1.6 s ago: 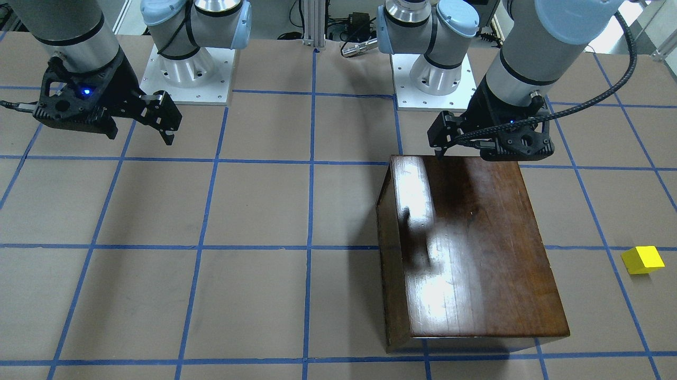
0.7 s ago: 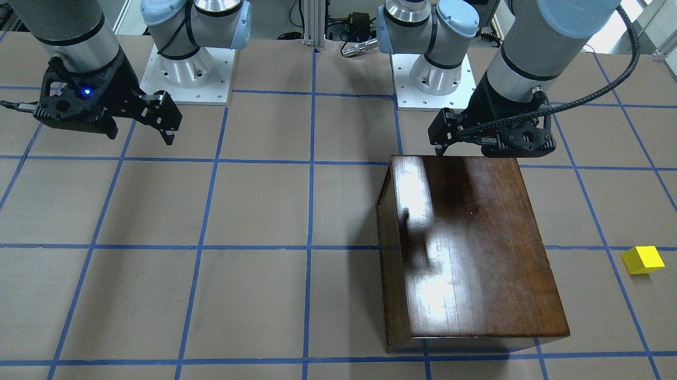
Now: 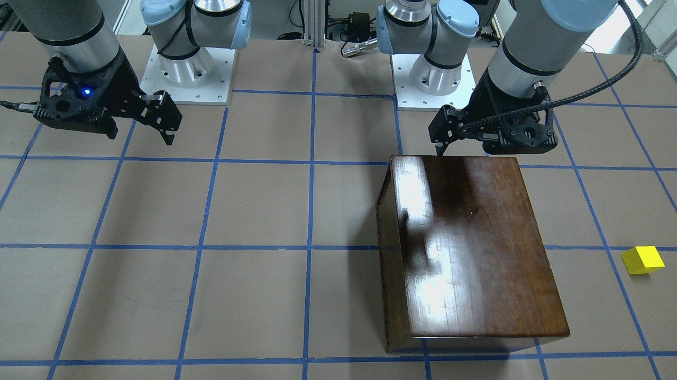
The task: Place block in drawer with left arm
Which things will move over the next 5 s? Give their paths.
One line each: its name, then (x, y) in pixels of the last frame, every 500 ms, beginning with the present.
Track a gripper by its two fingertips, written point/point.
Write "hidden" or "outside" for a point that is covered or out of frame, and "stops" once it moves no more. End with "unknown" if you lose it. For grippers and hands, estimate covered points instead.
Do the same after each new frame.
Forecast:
robot's left gripper: (488, 152)/(439, 153) (491, 153)/(442, 155) (505, 160)/(456, 163) (549, 164)/(499, 169) (607, 171)/(559, 172) (655, 190)/(611, 185) (643, 224)/(604, 215) (608, 238)/(575, 226) (580, 247)/(549, 234) (567, 254)/(539, 241) (561, 261)/(533, 248)

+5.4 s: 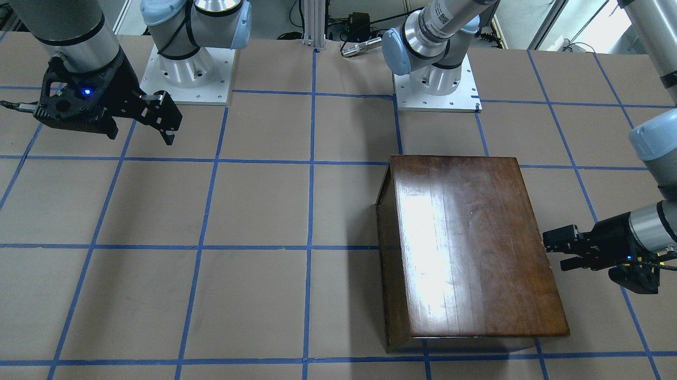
wooden drawer with pale interior: hidden hidden (491, 250) (496, 250) (502, 250) (508, 250) (514, 251) (518, 251) (523, 252) (528, 252) (532, 252)
robot's left gripper: (559, 266)/(531, 252) (564, 269)/(535, 255) (575, 268)/(543, 255) (586, 270)/(552, 257) (591, 273)/(557, 259) (599, 272)/(565, 257) (605, 271)/(571, 256) (611, 275)/(576, 259) (617, 280)/(582, 264) (627, 283)/(590, 266) (633, 285)/(596, 267)

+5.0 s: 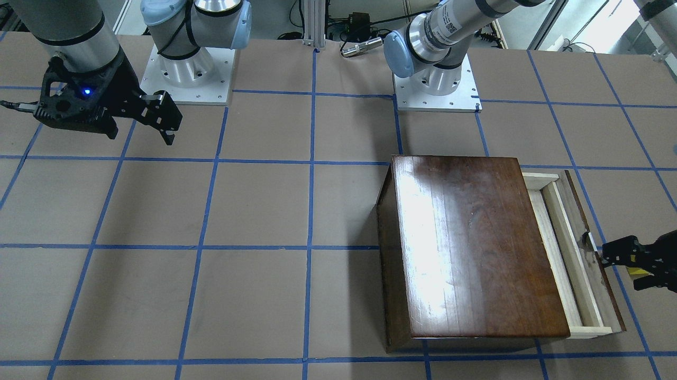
yellow block: (642, 260) (642, 260) (642, 260) (642, 260) (642, 260) (643, 260) (644, 260) (645, 260) (645, 260) hidden (643, 242)
robot's left gripper: (633, 285)/(595, 267) (640, 286)/(602, 267) (649, 287)/(610, 268) outside/(644, 255) outside/(664, 257) outside/(648, 263) (673, 263)/(639, 264) (663, 266)/(636, 266) (676, 264)/(655, 265) outside (669, 253)/(639, 251)

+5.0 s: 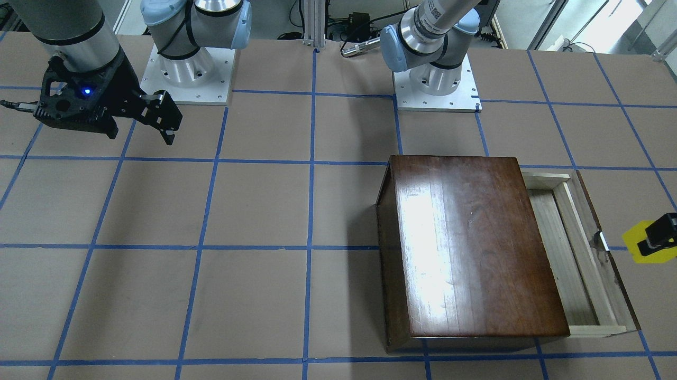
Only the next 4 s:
yellow block: (646, 242) (604, 245) (572, 249) (566, 252) stops
robot's left gripper: (675, 252)/(645, 251) (607, 254)/(581, 251) (586, 260)/(562, 257) (583, 254)/(554, 251) (602, 245)/(557, 240) (578, 223)/(528, 221) (516, 202)/(465, 200) (479, 175)/(430, 173) (486, 165)/(437, 163)

